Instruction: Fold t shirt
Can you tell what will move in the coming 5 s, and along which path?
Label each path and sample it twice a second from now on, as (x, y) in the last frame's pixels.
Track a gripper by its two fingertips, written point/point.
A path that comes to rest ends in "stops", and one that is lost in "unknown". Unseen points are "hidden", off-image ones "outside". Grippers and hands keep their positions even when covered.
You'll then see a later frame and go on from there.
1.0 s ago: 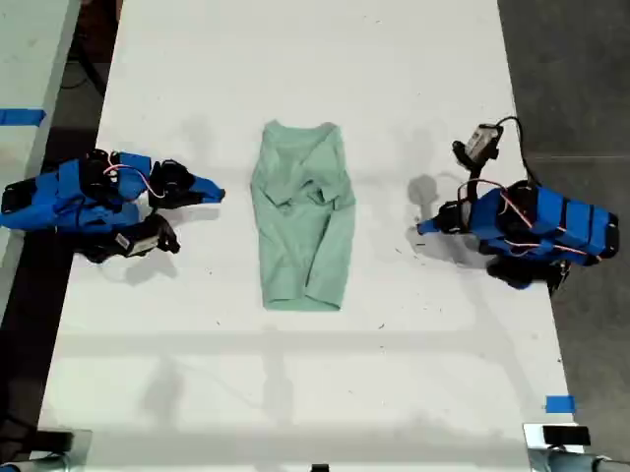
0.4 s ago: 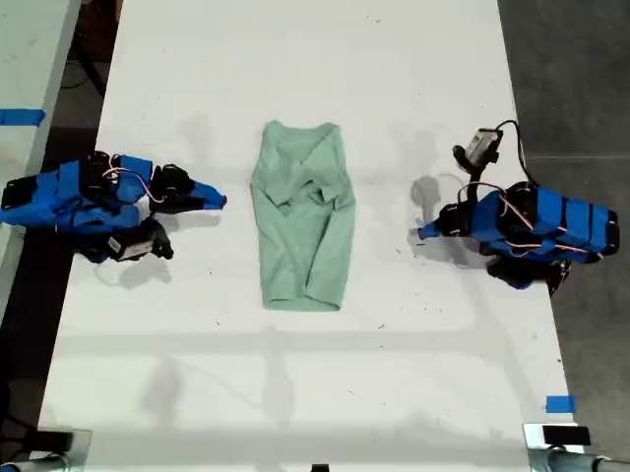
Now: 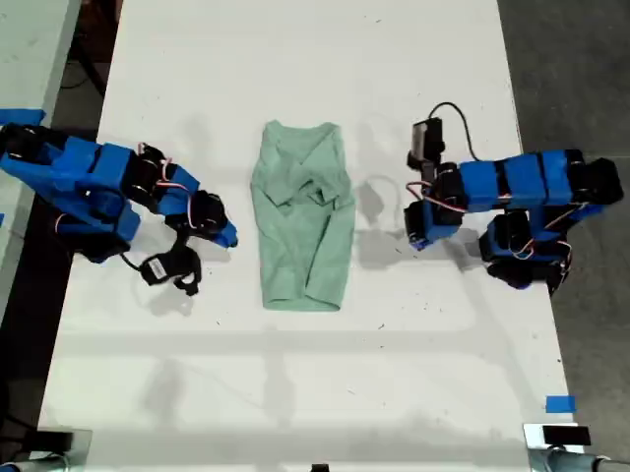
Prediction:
mint green t-shirt: (303, 216) (303, 216) (303, 216) (302, 216) (301, 216) (300, 215) (299, 215) (299, 198) (298, 176) (297, 162) (297, 162)
robot's left gripper: (235, 244)/(235, 244) (277, 275)/(289, 277) (268, 268)/(283, 271) (264, 269)/(266, 269) (265, 268)/(265, 268) (265, 268)/(266, 268) (268, 267)/(269, 267) (279, 240)/(279, 240) (270, 135)/(270, 135) (263, 147)/(280, 147) (232, 114)/(248, 109)
robot's right gripper: (420, 245)/(420, 245) (364, 276)/(345, 278) (358, 281)/(341, 283) (359, 282)/(342, 284) (348, 290)/(333, 291) (347, 290)/(331, 291) (335, 292)/(333, 293) (329, 247)/(328, 247) (327, 135)/(326, 134) (340, 140)/(322, 139) (396, 142)/(374, 140)

